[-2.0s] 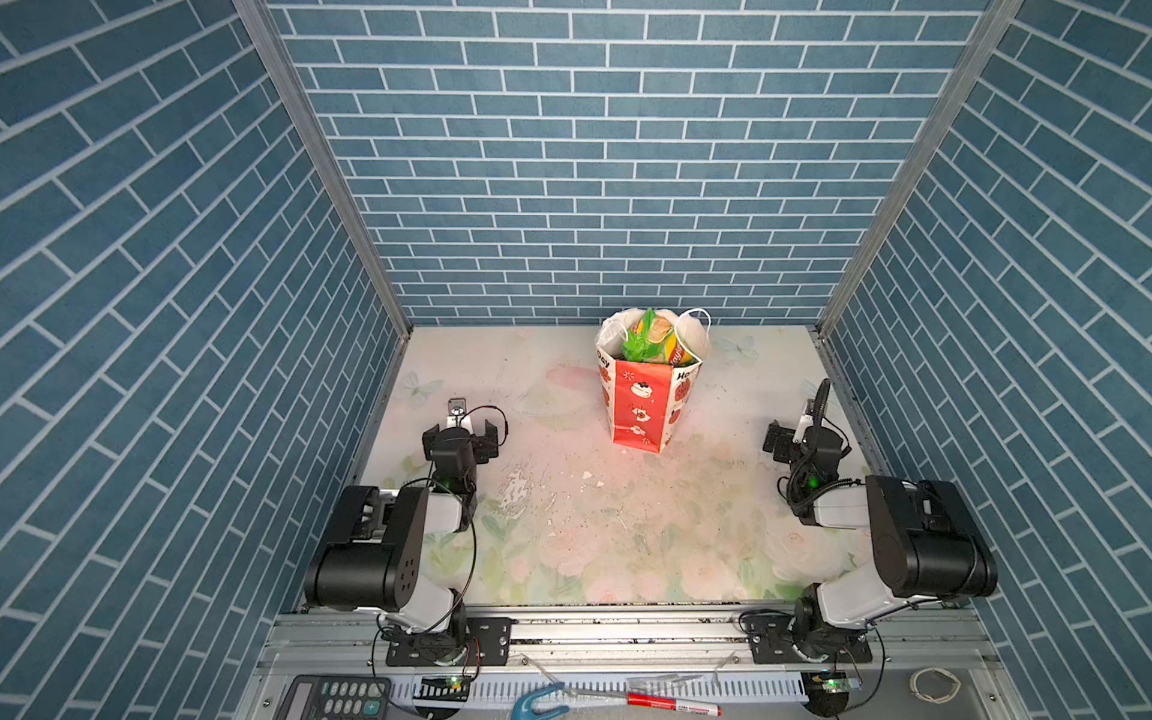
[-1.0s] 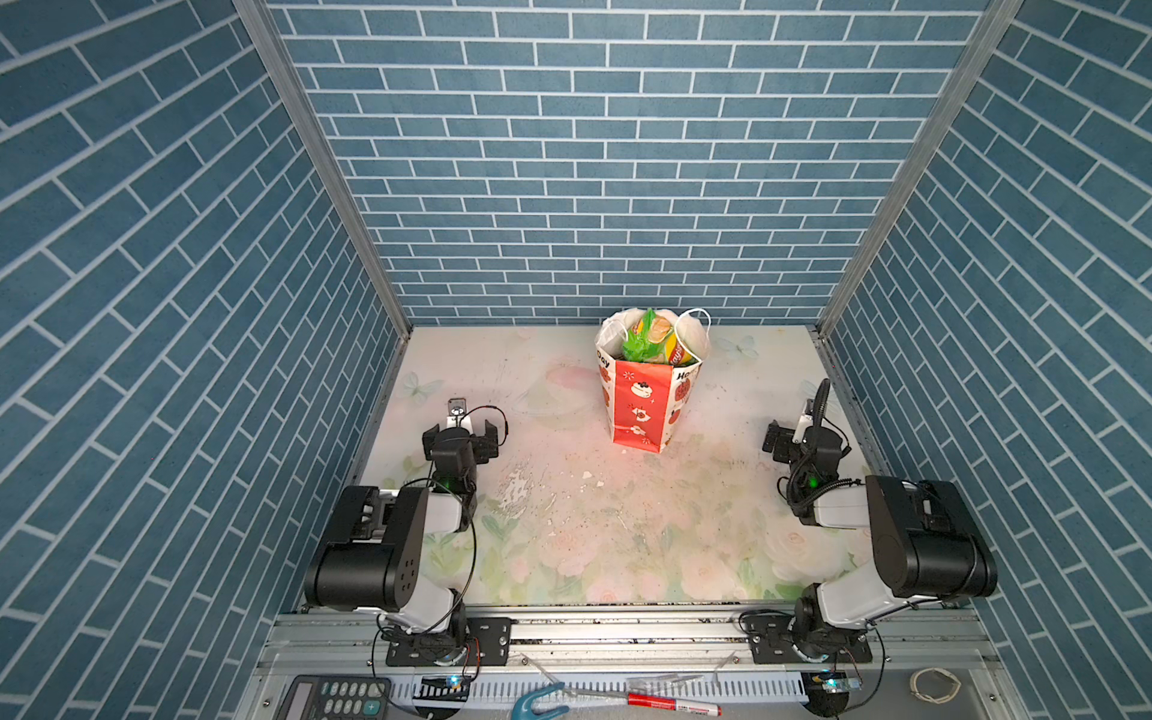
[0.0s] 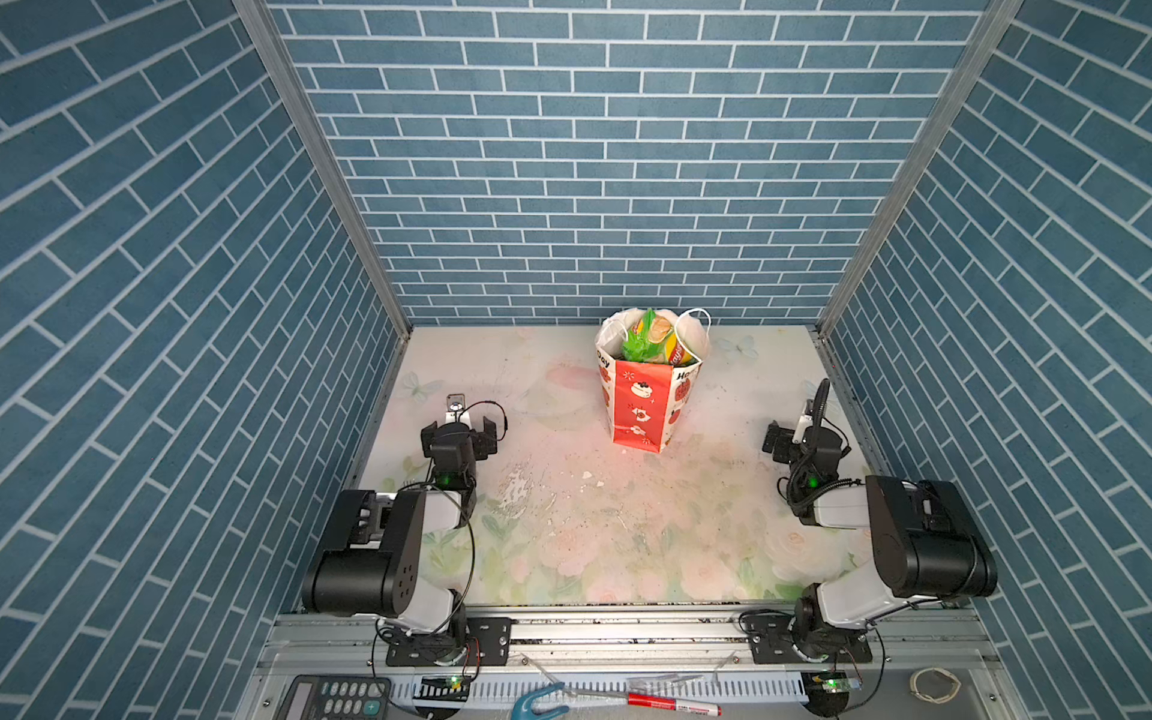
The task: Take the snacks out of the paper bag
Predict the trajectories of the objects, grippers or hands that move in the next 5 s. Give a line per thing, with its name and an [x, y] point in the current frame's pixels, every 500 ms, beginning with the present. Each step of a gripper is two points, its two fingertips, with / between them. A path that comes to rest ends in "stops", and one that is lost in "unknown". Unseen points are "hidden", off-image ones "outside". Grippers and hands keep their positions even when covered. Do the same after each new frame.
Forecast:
red and white paper bag: [650, 380] [650, 380] [650, 380] [650, 380] [650, 380] [650, 380] [650, 380] [651, 380] [674, 380] [717, 388] [702, 397]
green chips bag: [652, 346] [652, 346] [652, 346] [652, 346] [652, 346] [652, 346] [652, 346] [655, 345] [676, 345] [710, 359] [691, 378]
robot's left gripper: [439, 424]/[485, 420] [432, 401]/[482, 392] [537, 377]/[587, 384] [583, 390]/[628, 403] [570, 391]/[618, 404] [563, 397]/[611, 410] stops
robot's right gripper: [775, 424]/[819, 433] [791, 397]/[835, 410] [762, 355]/[796, 369] [711, 353]/[736, 363] [695, 337]/[717, 345] [693, 335]/[709, 339] [696, 339]/[702, 341] [702, 339]/[703, 339] [730, 339]/[731, 339] [760, 331]/[761, 330] [724, 333]/[725, 333]

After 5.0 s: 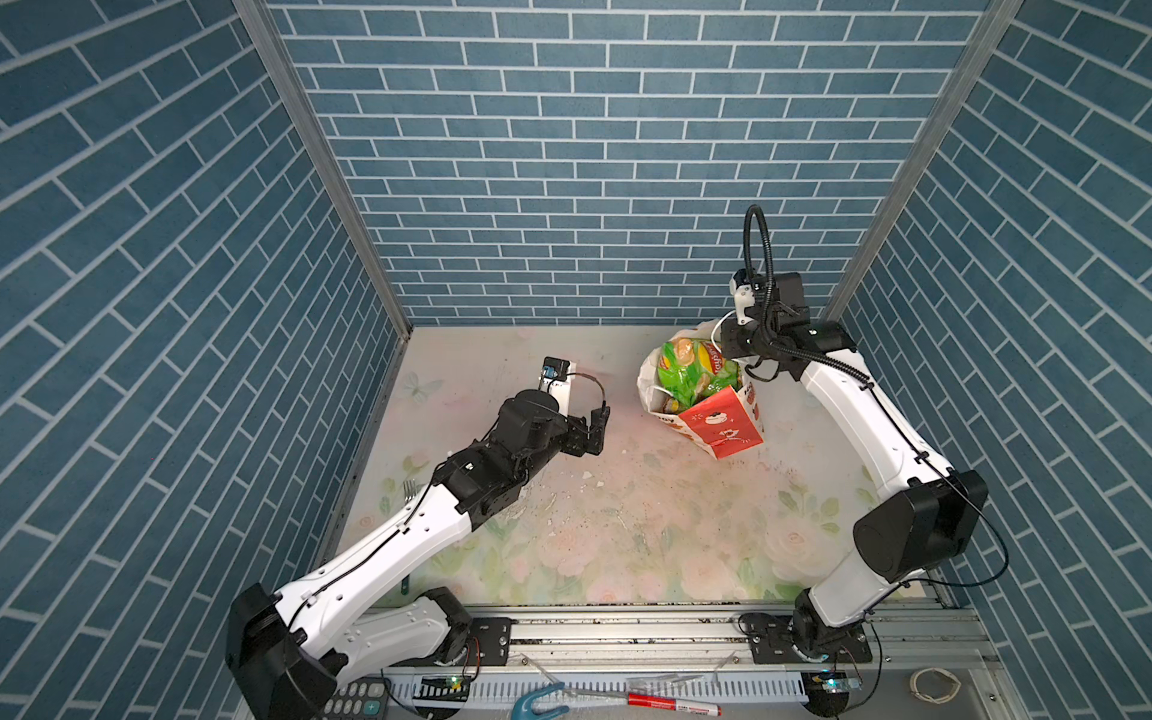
green chips bag: [691, 376] [682, 401] [680, 403] [680, 403] [680, 404] [680, 405] [680, 407] [678, 407] [677, 407] [673, 400] [668, 392]
robot's left gripper: [561, 398]/[609, 411] [576, 398]/[623, 411] [599, 394]/[641, 404] [629, 394]/[664, 397] [640, 386]/[672, 388] [634, 386]/[667, 388] [644, 387]/[673, 389] [649, 382]/[669, 384] [656, 382]/[658, 382] [652, 372]/[654, 372] [643, 366]/[644, 366]
robot's right gripper: [726, 333]/[727, 333] [705, 347]/[706, 347] [701, 347]/[702, 347] [699, 348]/[700, 348] [697, 348]/[698, 348] [696, 348]/[697, 348] [696, 348]/[697, 348] [694, 348]/[695, 348] [696, 349]/[697, 349] [699, 349]/[700, 349] [706, 353]/[707, 353]

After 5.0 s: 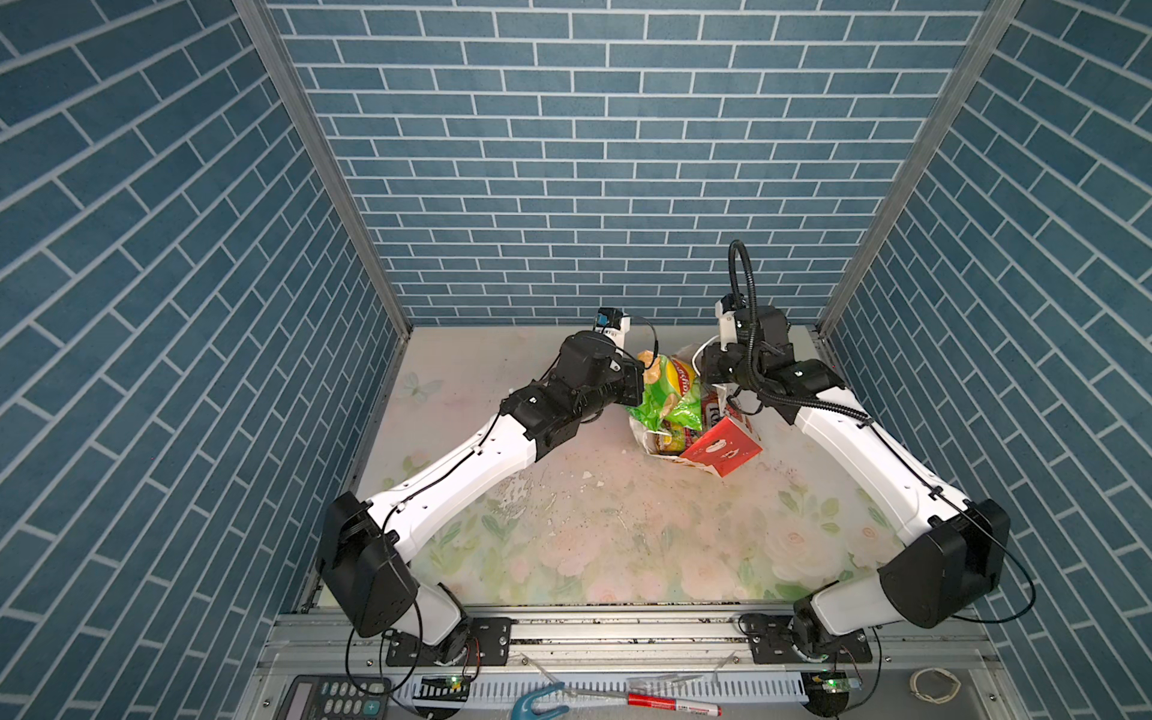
green chips bag: [668, 392] [664, 380] [652, 367] [589, 351] [544, 372] [506, 395] [484, 417] [477, 429] stops
robot's left gripper: [643, 366]/[644, 366] [647, 346]/[648, 346] [634, 328]/[635, 328] [569, 316]/[570, 316] [514, 346]/[516, 346] [496, 371]/[498, 370] [476, 383]/[514, 375] [500, 365]/[547, 357] [577, 392]/[623, 399] [611, 389]/[651, 398] [631, 386]/[667, 395]

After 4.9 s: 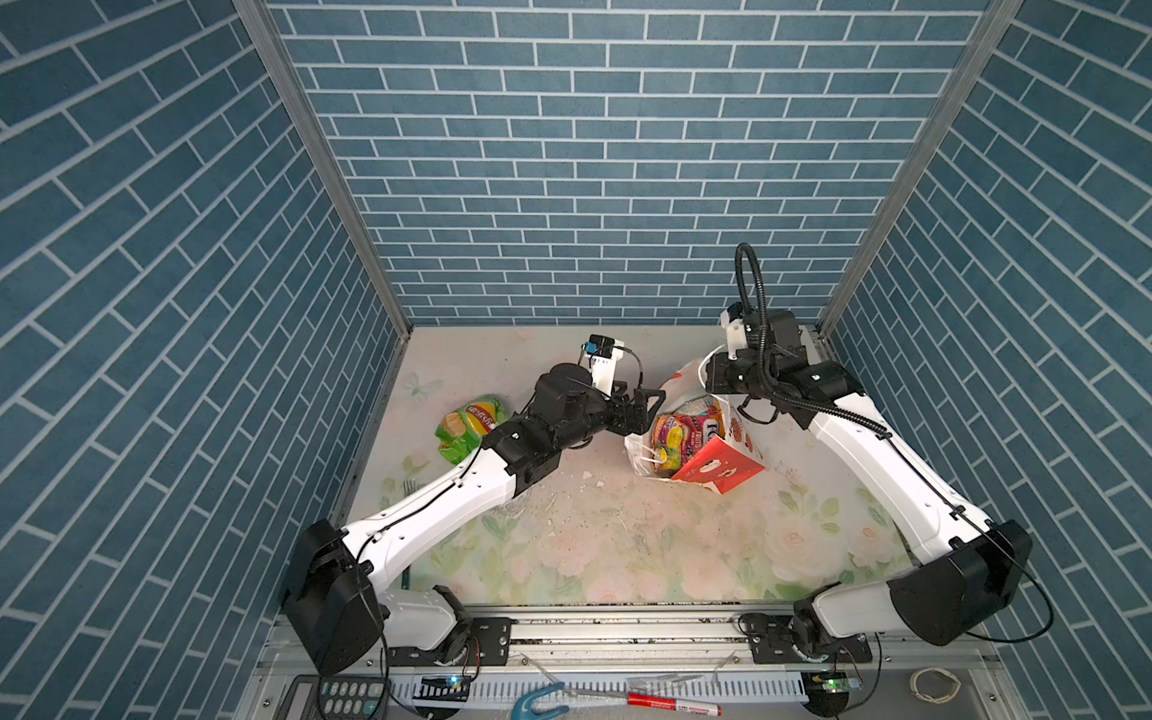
red and white paper bag: [693, 428] [693, 428] [694, 429] [695, 430] [697, 432] [699, 432] [702, 433] [703, 435] [702, 436] [705, 434] [716, 429]
pink and yellow candy packet: [686, 439] [686, 439] [687, 441] [688, 443] [689, 445] [690, 445] [692, 445] [693, 446] [692, 445] [696, 441] [709, 436]
robot's left gripper: [629, 386]/[665, 396] [643, 389]/[676, 399] [666, 407]/[693, 415] [682, 416]/[707, 423] [683, 418]/[708, 425] [690, 424]/[717, 433] [692, 430]/[722, 440] [703, 432]/[718, 437] [705, 433]/[707, 433] [691, 399]/[692, 400] [683, 401]/[687, 402]
robot's right gripper: [707, 368]/[708, 368] [708, 369]/[709, 369] [709, 369]/[710, 369] [710, 370]/[710, 370] [711, 371]/[712, 371] [713, 371]/[714, 371] [716, 372]/[717, 372] [716, 373]/[717, 373] [717, 373]/[718, 373] [720, 373]/[721, 373] [714, 370]/[738, 369]

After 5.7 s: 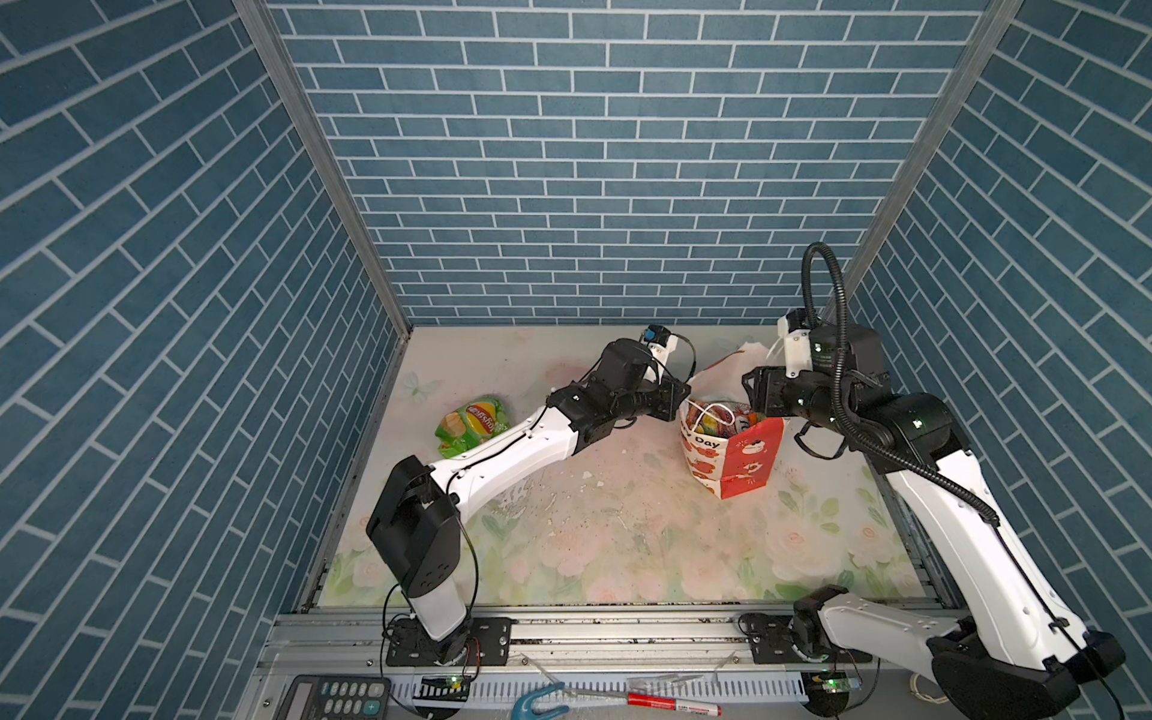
red and white paper bag: [733, 423] [734, 423] [734, 423] [735, 422] [736, 422] [737, 421] [738, 421] [739, 413] [756, 400] [747, 407] [720, 423]
pink and yellow candy packet: [727, 428] [729, 428] [730, 427] [731, 426] [732, 425] [733, 425] [734, 425] [736, 418] [750, 404] [739, 413] [710, 435]
robot's left gripper: [683, 388]/[690, 390] [681, 383]/[689, 385] [679, 382]/[687, 384] [675, 384]/[684, 386] [673, 382]/[682, 385] [671, 380]/[679, 383] [671, 380]/[679, 383] [667, 379]/[677, 382] [641, 367]/[676, 380] [624, 389]/[659, 402] [623, 422]/[650, 428]
robot's right gripper: [743, 379]/[775, 379] [730, 385]/[760, 384] [760, 376]/[794, 375] [775, 371]/[809, 374] [769, 368]/[800, 372] [766, 367]/[794, 372] [766, 374]/[777, 376] [774, 371]/[775, 371] [796, 339]/[798, 339] [712, 358]/[713, 358] [702, 394]/[703, 393]

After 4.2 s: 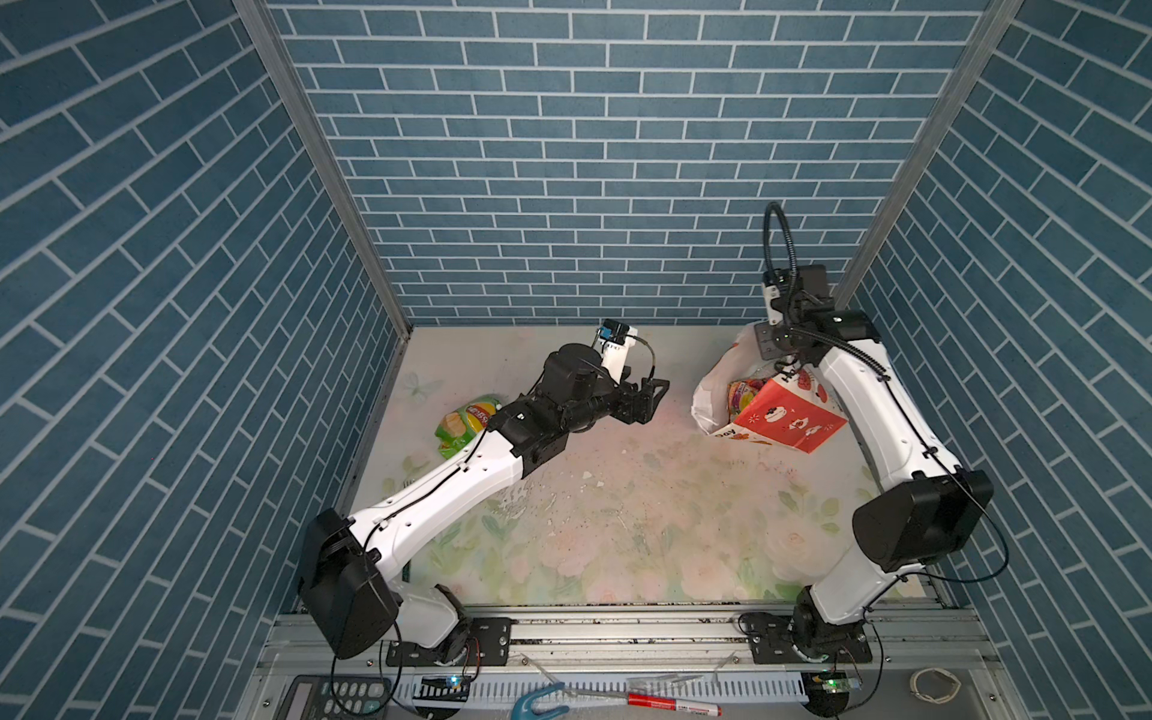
red and white paper bag: [767, 394] [733, 415] [721, 422] [722, 421] [723, 424] [724, 433] stops
pink and yellow candy packet: [760, 398] [725, 424] [709, 436] [707, 437] [709, 440] [711, 451] stops
robot's left gripper: [632, 371]/[668, 385] [621, 403]/[653, 414] [629, 427]/[655, 432] [642, 439]/[666, 444] [650, 432]/[674, 438] [666, 430]/[688, 439] [677, 444]/[697, 456] [685, 440]/[707, 455] [680, 443]/[706, 454] [680, 447]/[708, 455] [665, 449]/[697, 459]
robot's right gripper: [772, 336]/[773, 335] [703, 375]/[704, 375] [700, 397]/[701, 397] [697, 398]/[698, 398] [698, 398]/[699, 397] [704, 397]/[705, 397] [701, 398]/[702, 398] stops

